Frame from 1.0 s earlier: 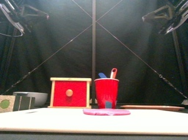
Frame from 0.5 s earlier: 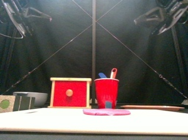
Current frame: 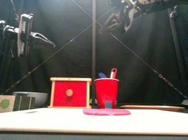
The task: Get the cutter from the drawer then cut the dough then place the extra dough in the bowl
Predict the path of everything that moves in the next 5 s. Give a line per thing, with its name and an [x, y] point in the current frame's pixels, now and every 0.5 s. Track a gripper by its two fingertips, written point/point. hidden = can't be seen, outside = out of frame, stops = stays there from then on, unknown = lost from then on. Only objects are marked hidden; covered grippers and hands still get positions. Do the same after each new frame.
red drawer with wooden knob: [70, 94] [70, 94] [70, 94] [70, 94] [70, 94] [70, 94] [70, 94] [70, 94] [70, 94] [68, 94] [66, 93]
left gripper: [55, 46]/[54, 47] [59, 58]/[58, 60] [68, 76]/[67, 77] [68, 79]/[64, 85] [70, 80]/[63, 90] [72, 85]/[64, 95] [76, 89]/[68, 98] [75, 92]/[68, 99] [74, 92]/[68, 98] [72, 92]/[66, 98] [71, 92]/[64, 98]
right gripper: [100, 32]/[101, 33] [76, 62]/[78, 63] [71, 77]/[73, 78] stops

